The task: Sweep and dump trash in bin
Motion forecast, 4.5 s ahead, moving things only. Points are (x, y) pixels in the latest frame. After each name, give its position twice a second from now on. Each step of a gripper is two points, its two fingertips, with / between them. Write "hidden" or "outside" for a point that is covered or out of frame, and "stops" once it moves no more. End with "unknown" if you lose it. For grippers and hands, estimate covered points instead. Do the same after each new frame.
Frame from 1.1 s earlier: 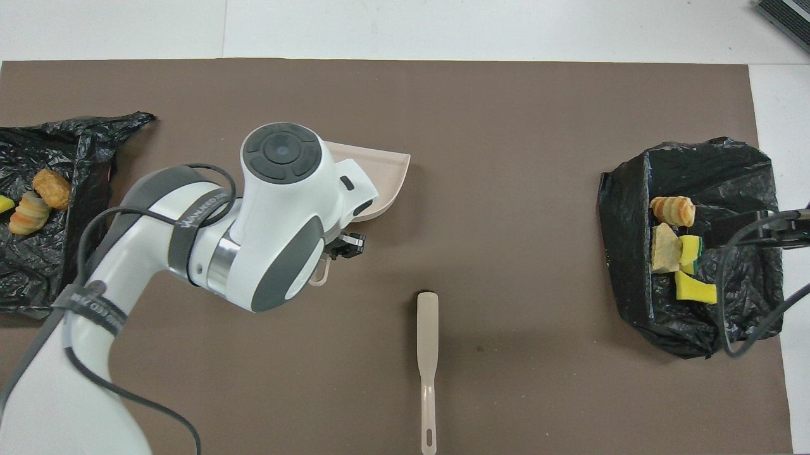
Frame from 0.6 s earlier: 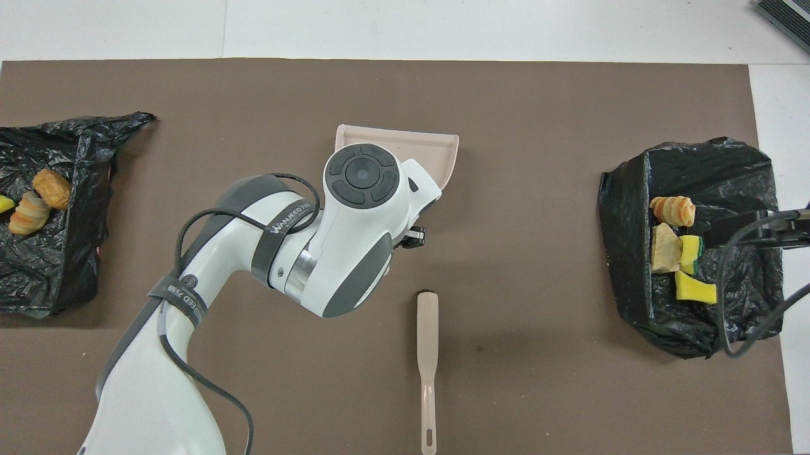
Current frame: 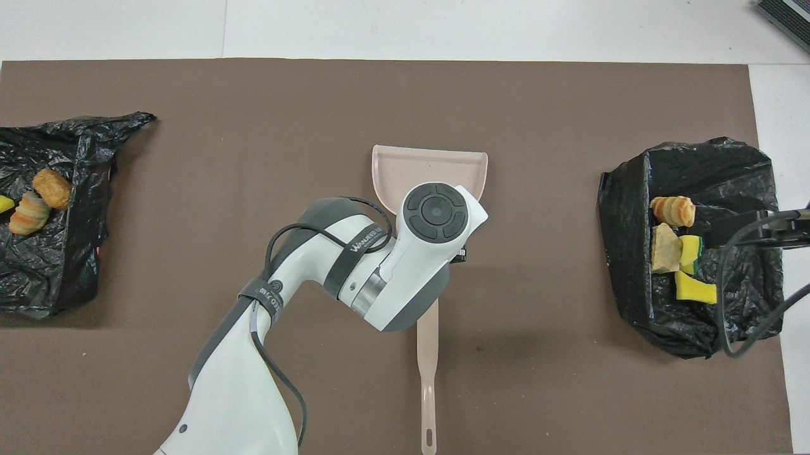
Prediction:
robot's left gripper: (430, 255)/(415, 254) (421, 226)/(372, 225) (331, 178)/(277, 180) (195, 172)/(137, 165) (105, 192)/(41, 182) (82, 209)/(14, 200) (77, 225)/(7, 220) (60, 223)/outside stops

